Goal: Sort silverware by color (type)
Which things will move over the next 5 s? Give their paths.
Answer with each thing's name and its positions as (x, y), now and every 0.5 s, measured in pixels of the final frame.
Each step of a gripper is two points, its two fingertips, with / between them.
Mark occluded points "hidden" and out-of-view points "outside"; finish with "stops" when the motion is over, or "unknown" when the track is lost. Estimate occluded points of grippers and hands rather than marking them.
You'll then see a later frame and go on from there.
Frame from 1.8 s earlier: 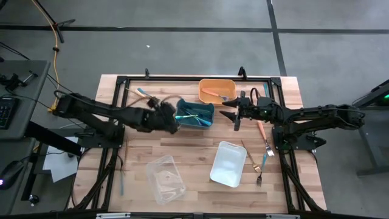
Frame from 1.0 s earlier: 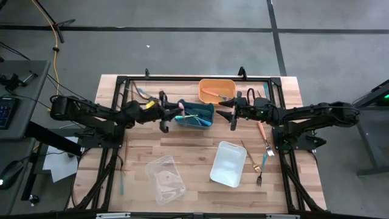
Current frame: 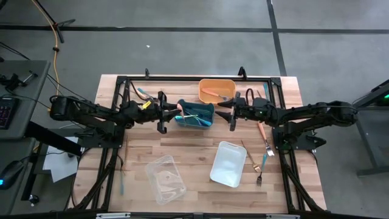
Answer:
pink-handled fork: (181, 111) (200, 95) (216, 85) (222, 88) (222, 92) (220, 96) stops
robot's left gripper: (182, 107)/(182, 109) (201, 87)/(201, 90) (223, 81)/(223, 83) (223, 85)/(223, 88) (220, 77)/(221, 85) (197, 80)/(198, 89) (172, 107)/(173, 116) stops
robot's right gripper: (215, 112)/(217, 104) (219, 108)/(220, 100) (219, 110)/(220, 102) (219, 110)/(220, 103) (219, 111)/(220, 103) (219, 110)/(220, 102) (219, 110)/(220, 102) (219, 111)/(220, 103) (232, 109)/(238, 104) (254, 122)/(261, 119) (256, 126)/(263, 124)

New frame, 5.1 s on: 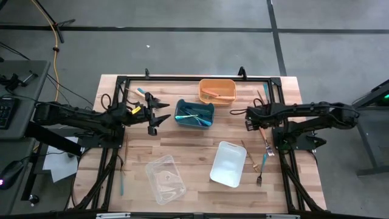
pink-handled fork: (265, 137) (265, 137) (264, 137) (261, 131) (253, 119) (241, 112) (227, 110) (213, 108) (209, 108) (208, 109) (209, 96)
robot's right gripper: (256, 126)/(263, 125) (257, 126)/(262, 125) (258, 123)/(260, 123) (254, 120)/(257, 119) (244, 103)/(246, 102) (241, 106)/(243, 105) (225, 100)/(227, 98) (210, 105)/(211, 103) (206, 111)/(206, 108) (205, 112)/(206, 109) (206, 107)/(207, 104)

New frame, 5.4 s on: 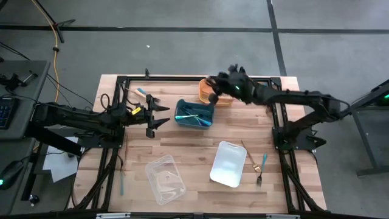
pink-handled fork: (211, 82) (218, 85) (219, 87) (217, 91) (214, 96) stops
robot's right gripper: (208, 80)/(209, 78) (205, 81)/(206, 79) (208, 83)/(209, 81) (207, 85)/(209, 82) (206, 87)/(208, 83) (223, 94)/(226, 90) (219, 103)/(221, 98) (219, 107)/(220, 102) (219, 107)/(220, 102) (219, 107)/(220, 102) (220, 102)/(222, 97)

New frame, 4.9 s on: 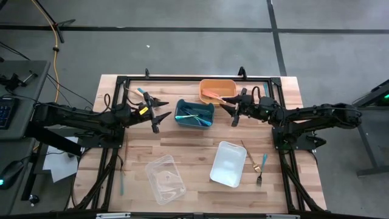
robot's left gripper: (169, 103)/(172, 112) (169, 103)/(172, 112) (169, 103)/(172, 112) (169, 103)/(172, 112) (161, 97)/(166, 103) (150, 106)/(154, 112) (157, 107)/(159, 114) stops

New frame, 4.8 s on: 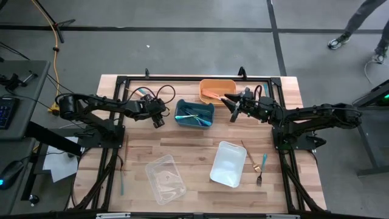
pink-handled fork: (146, 100) (146, 100) (146, 100) (146, 100) (145, 99) (146, 99) (153, 104) (163, 119) (168, 123) (172, 125) (177, 121)
gold fork: (140, 96) (140, 96) (140, 96) (140, 96) (140, 96) (141, 97) (146, 100) (151, 105) stops
robot's left gripper: (157, 107)/(160, 113) (156, 106)/(159, 112) (156, 106)/(159, 112) (155, 107)/(159, 113) (153, 105)/(158, 110) (156, 107)/(156, 107) (161, 114)/(161, 114) (166, 125)/(166, 125) (170, 131)/(170, 131) (165, 127)/(165, 127) (167, 124)/(167, 124)

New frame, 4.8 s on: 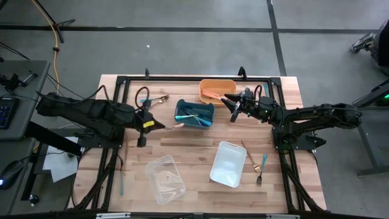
pink-handled fork: (174, 127) (182, 113) (189, 101) (194, 102) (211, 100) (209, 106) (204, 113) stops
robot's left gripper: (164, 126)/(164, 126) (177, 116)/(177, 116) (194, 93)/(194, 93) (197, 95)/(197, 95) (212, 82)/(212, 82) (218, 73)/(218, 73) (200, 91)/(200, 92) (185, 102)/(185, 105) (177, 103)/(177, 106) stops
robot's right gripper: (221, 99)/(224, 95) (221, 99)/(224, 95) (221, 101)/(223, 97) (221, 101)/(223, 97) (221, 101)/(223, 97) (221, 101)/(223, 97) (221, 102)/(223, 98) (217, 94)/(220, 92) (213, 89)/(216, 87) (211, 96)/(216, 94) (208, 98)/(212, 96)

